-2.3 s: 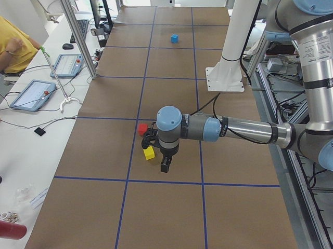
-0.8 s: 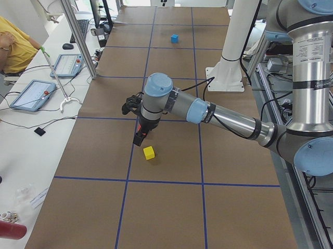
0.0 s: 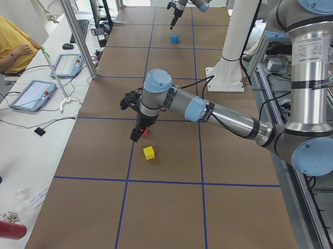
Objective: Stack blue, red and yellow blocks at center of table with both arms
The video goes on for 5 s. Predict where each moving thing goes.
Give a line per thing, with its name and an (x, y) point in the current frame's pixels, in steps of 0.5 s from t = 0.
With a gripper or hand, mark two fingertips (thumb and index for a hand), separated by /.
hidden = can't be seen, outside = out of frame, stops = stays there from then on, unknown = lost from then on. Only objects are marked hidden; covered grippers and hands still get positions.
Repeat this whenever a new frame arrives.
blue block: (174, 39) (174, 39) (174, 39) (174, 39) (170, 43) (165, 49) (163, 58) (162, 67) (161, 75) stops
robot's right gripper: (171, 31)/(174, 27) (172, 35)/(176, 31) (172, 39)/(176, 35) (173, 41)/(175, 37) (171, 41)/(172, 38) (162, 54)/(162, 51) (156, 70)/(156, 66) (157, 77)/(157, 72) (157, 77)/(157, 73) (157, 77)/(157, 70) (141, 52)/(142, 46)

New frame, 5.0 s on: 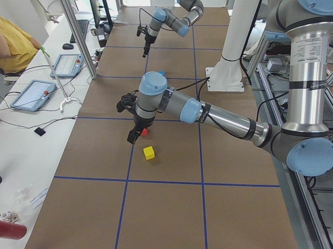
red block: (143, 130) (143, 130) (143, 130) (143, 130) (143, 127) (143, 115) (143, 104) (145, 91) (152, 76) (157, 65) (158, 67)
robot's left gripper: (132, 141)/(144, 127) (129, 128)/(138, 114) (140, 123)/(144, 109) (144, 127)/(146, 116) (141, 133)/(145, 123) (141, 136)/(145, 126) (145, 124)/(148, 118) (144, 94)/(146, 88) (155, 74)/(155, 69) (157, 70)/(157, 66) (161, 72)/(161, 67)
robot's right gripper: (139, 49)/(141, 43) (139, 14)/(138, 8) (152, 2)/outside (156, 2)/outside (156, 2)/outside (155, 1)/outside (155, 2)/outside (157, 4)/(155, 0) stops

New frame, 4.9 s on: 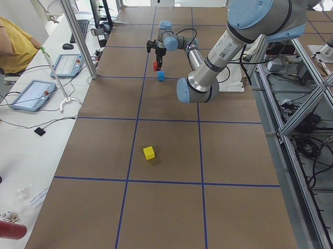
robot's left gripper: (160, 71)/(160, 67) (162, 74)/(162, 69) (162, 74)/(162, 70) (162, 74)/(162, 70) (162, 75)/(162, 70) (162, 75)/(162, 70) (162, 74)/(162, 68) (159, 76)/(161, 68) (150, 101)/(157, 93) (144, 137)/(157, 129) (143, 154)/(156, 145)

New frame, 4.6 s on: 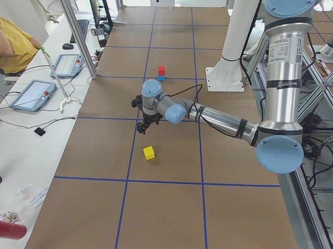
yellow block: (149, 153) (149, 153) (149, 153) (149, 153) (149, 153) (150, 151) (149, 142) (142, 115) (142, 90) (151, 68) (156, 63)
person's hand: outside (17, 17)/(20, 19) (22, 18)/(25, 21) (27, 20)/(30, 23) (30, 22)/(33, 25) (28, 21)/(31, 24) (24, 20)/(27, 23) (16, 18)/(19, 21) (9, 16)/(12, 17) (3, 12)/(4, 10) (2, 12)/(3, 9)
robot's left gripper: (144, 145)/(157, 136) (143, 154)/(155, 145) (138, 153)/(150, 144) (141, 153)/(153, 144) (145, 154)/(157, 146) (147, 155)/(157, 149) (149, 147)/(155, 142) (140, 121)/(145, 115) (138, 93)/(140, 86) (152, 71)/(153, 65) (157, 65)/(158, 61)

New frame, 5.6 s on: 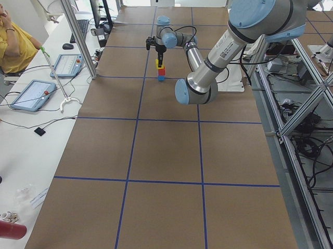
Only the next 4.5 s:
robot's left gripper: (160, 68)/(160, 63) (161, 68)/(161, 64) (162, 69)/(162, 64) (162, 67)/(162, 60) (160, 63)/(163, 55) (142, 89)/(150, 80) (143, 134)/(150, 120) (156, 177)/(160, 160) (168, 190)/(169, 170) (169, 189)/(170, 170)

